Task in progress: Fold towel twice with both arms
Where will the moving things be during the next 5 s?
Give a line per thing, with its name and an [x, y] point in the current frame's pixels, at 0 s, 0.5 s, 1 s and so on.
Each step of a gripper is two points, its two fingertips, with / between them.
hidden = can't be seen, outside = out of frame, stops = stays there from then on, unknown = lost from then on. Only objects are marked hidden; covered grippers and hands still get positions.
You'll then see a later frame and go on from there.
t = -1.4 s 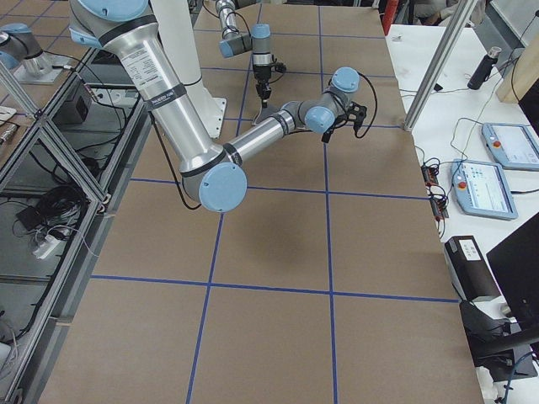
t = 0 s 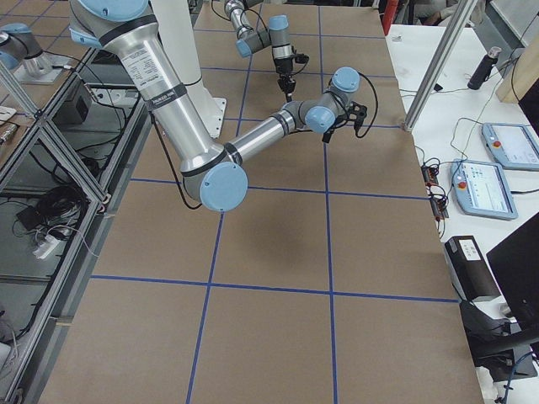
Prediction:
robot's left gripper: [289, 101]/[289, 101] [298, 103]/[298, 103] [301, 104]/[301, 104] [303, 107]/[303, 107] [310, 110]/[310, 110] [310, 107]/[321, 108] [312, 103]/[325, 104] [321, 88]/[335, 89] [323, 73]/[336, 74] stops
robot's right gripper: [332, 121]/[326, 140] [332, 122]/[326, 140] [332, 122]/[326, 141] [332, 123]/[326, 142] [332, 123]/[326, 142] [333, 124]/[326, 142] [333, 123]/[326, 141] [326, 107]/[321, 126] [318, 101]/[316, 118] [309, 107]/[312, 123] [305, 114]/[310, 126]

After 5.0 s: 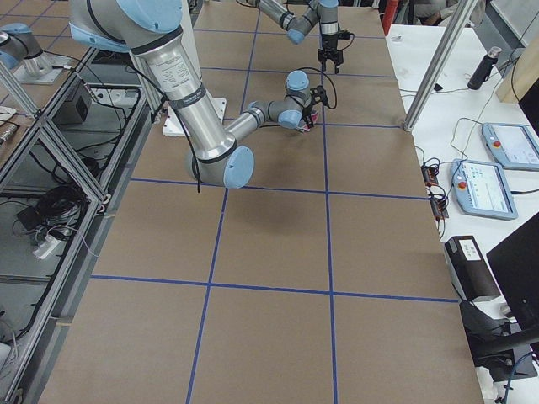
robot's left gripper: [323, 71]/[335, 73] [323, 71]/[335, 73] [323, 71]/[335, 73] [323, 72]/[335, 74] [323, 72]/[335, 74] [322, 72]/[334, 75] [322, 73]/[334, 75] [323, 72]/[334, 75] [328, 65]/[339, 67] [335, 37]/[340, 42] [335, 8]/[335, 16]
robot's right gripper: [305, 114]/[310, 126] [304, 120]/[308, 128] [303, 122]/[305, 127] [303, 124]/[304, 127] [306, 124]/[306, 124] [312, 124]/[313, 124] [315, 125]/[315, 125] [326, 115]/[329, 123] [342, 120]/[348, 136] [359, 149]/[370, 165] [363, 198]/[377, 219]

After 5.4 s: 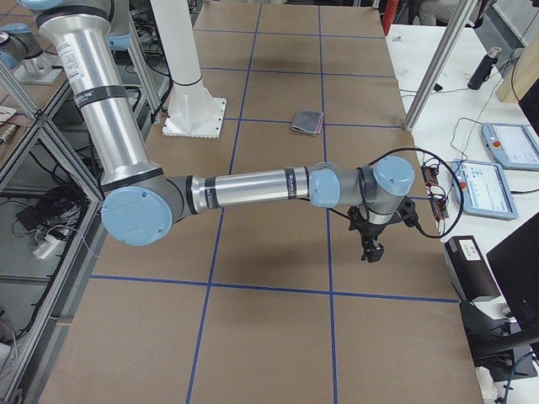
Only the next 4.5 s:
robot's right gripper: [352, 231]/[364, 258] [335, 270]/[345, 299] [327, 266]/[334, 297] [318, 260]/[322, 291] [310, 264]/[313, 295] [307, 254]/[309, 284] [296, 255]/[298, 286] stops

